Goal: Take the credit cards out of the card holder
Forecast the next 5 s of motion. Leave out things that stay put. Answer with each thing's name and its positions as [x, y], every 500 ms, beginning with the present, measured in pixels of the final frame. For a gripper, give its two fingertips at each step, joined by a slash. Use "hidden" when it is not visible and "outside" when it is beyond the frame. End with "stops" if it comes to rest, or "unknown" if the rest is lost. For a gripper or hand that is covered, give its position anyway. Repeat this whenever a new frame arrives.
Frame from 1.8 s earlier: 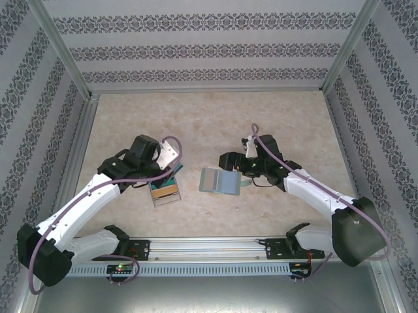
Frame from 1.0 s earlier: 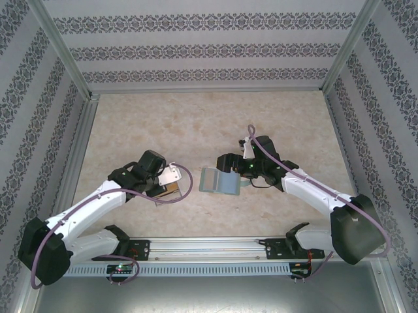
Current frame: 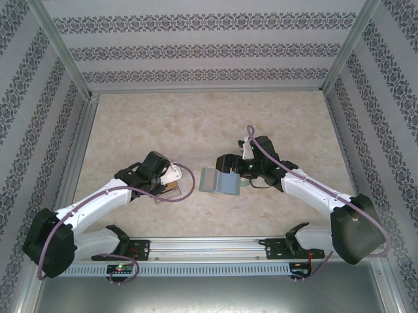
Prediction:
robot's left gripper: [160, 176]/[162, 181] [158, 169]/[164, 180] [167, 150]/[187, 162] [191, 170]/[201, 169] [200, 179]/[207, 178] [203, 182]/[210, 181] [208, 181]/[219, 178] [217, 180]/[228, 177] [218, 175]/[227, 173] [204, 174]/[204, 174] [205, 179]/[205, 179]
robot's right gripper: [216, 163]/[231, 167] [216, 164]/[231, 168] [225, 171]/[235, 172] [235, 182]/[241, 183] [235, 183]/[239, 183] [234, 183]/[239, 183] [234, 182]/[238, 183] [233, 182]/[238, 183] [237, 180]/[242, 181] [220, 174]/[223, 174] [216, 178]/[219, 179]

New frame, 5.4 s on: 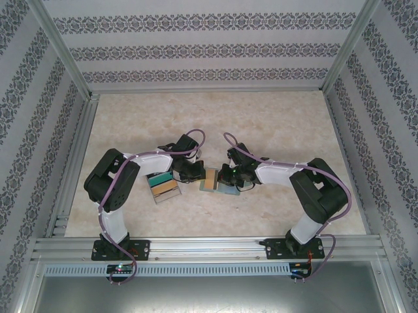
orange credit card with black stripe: [211, 179] [217, 180] [216, 174] [216, 168] [215, 162] hidden hidden hidden hidden hidden hidden
robot's left gripper: [205, 179]/[205, 179] [205, 179]/[205, 179] [205, 179]/[205, 179] [205, 180]/[206, 179] [176, 153]/[195, 146] [118, 156]/[138, 141] [109, 165]/[129, 149] [108, 167]/[128, 151] [109, 169]/[129, 152] stops
robot's right gripper: [217, 179]/[218, 179] [223, 180]/[224, 180] [221, 179]/[222, 179] [230, 176]/[230, 176] [219, 161]/[219, 161] [186, 170]/[186, 169] [173, 182]/[173, 182] [167, 185]/[167, 185] [164, 186]/[164, 185] [164, 189]/[164, 188] [163, 187]/[162, 182]

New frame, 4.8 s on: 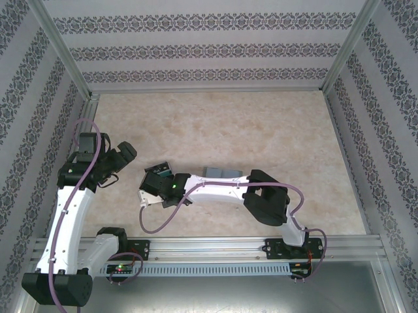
robot's left gripper: [110, 170]/[130, 153] [110, 170]/[130, 153] [120, 165]/[138, 150] [155, 163]/[167, 155] [199, 182]/[208, 180] [207, 184]/[216, 182] [212, 181]/[222, 179] [162, 151]/[184, 145] [102, 168]/[125, 159] [113, 158]/[135, 153] [124, 149]/[146, 148]
robot's right gripper: [164, 189]/[163, 185] [160, 178]/[160, 174] [173, 171]/[175, 166] [223, 167]/[223, 167] [237, 178]/[237, 178] [235, 178]/[235, 178] [233, 177]/[233, 177] [238, 161]/[256, 163] [272, 152]/[297, 156] [278, 145]/[301, 149] [275, 139]/[298, 141]

